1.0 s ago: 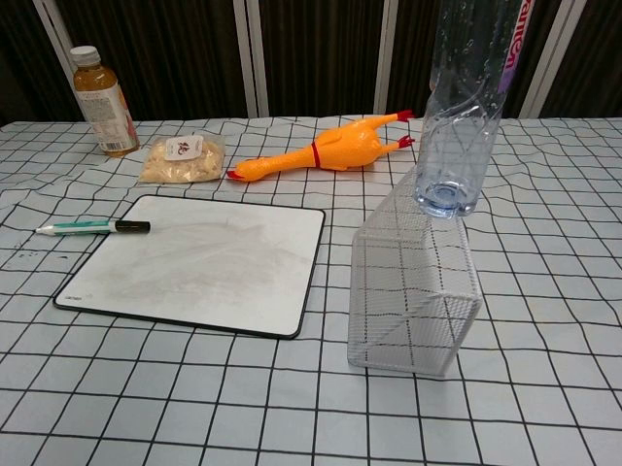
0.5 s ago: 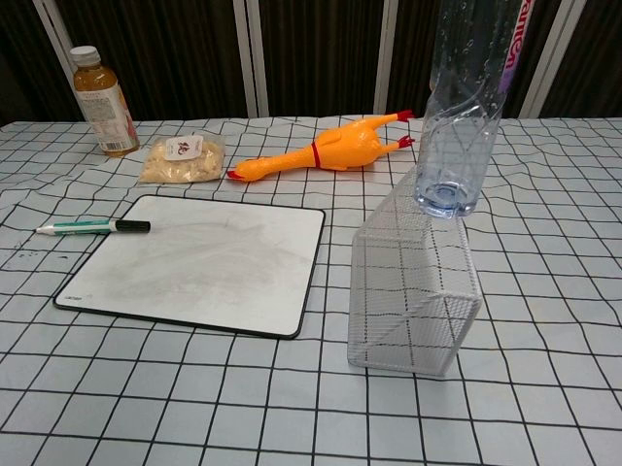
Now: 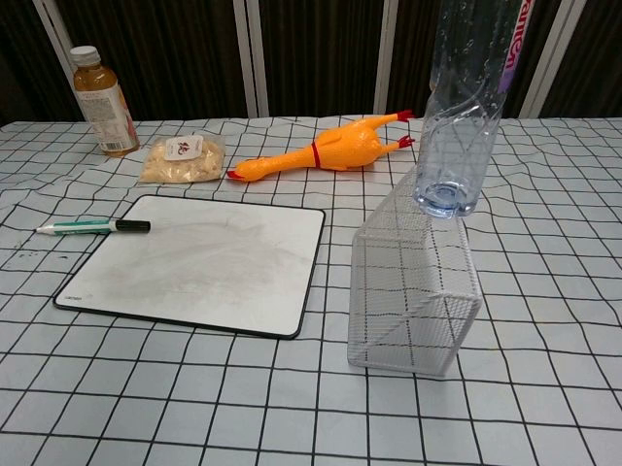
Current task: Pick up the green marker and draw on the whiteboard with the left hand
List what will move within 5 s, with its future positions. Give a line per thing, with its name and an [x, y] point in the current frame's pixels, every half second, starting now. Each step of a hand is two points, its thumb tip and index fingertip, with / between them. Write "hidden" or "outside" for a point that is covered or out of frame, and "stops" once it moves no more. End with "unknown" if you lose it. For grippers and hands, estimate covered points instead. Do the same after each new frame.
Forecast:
green marker with black cap: [95, 227] [95, 227] [95, 227] [95, 227] [103, 223] [152, 176] [224, 156] [257, 181] [253, 188] [247, 203] [220, 197]
left robot hand: outside [9, 213]/[16, 186] [69, 226]/[75, 204] [99, 233]/[105, 215] [114, 230]/[116, 215] [158, 179]/[157, 163] [229, 157]/[222, 138] [261, 184]/[259, 162] [257, 190]/[255, 170] [252, 206]/[250, 187] [226, 201]/[225, 183]

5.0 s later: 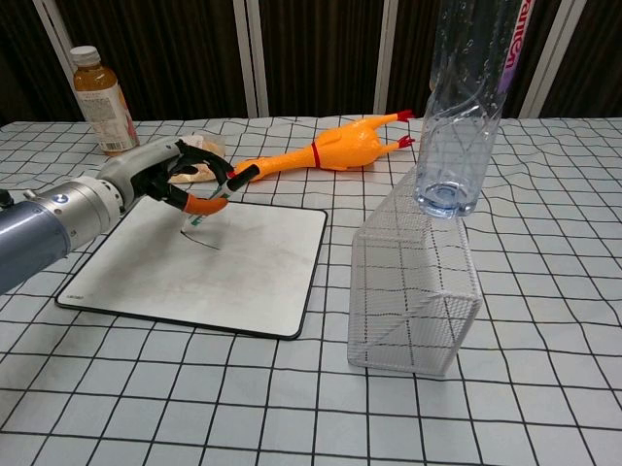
green marker with black cap: [220, 197] [216, 147] [261, 173] [276, 190] [271, 196] [251, 203] [215, 217] [188, 178] [140, 124] [90, 170] [78, 256]
left robot hand: [226, 201]/[225, 183] [222, 149]/[214, 130] [267, 175]/[263, 156] [282, 191]/[278, 172] [277, 197]/[272, 179] [258, 204]/[253, 186] [224, 218]/[220, 200] [196, 178]/[189, 158] [147, 126]/[141, 102] [93, 181]/[96, 161] [65, 253]/[67, 232]

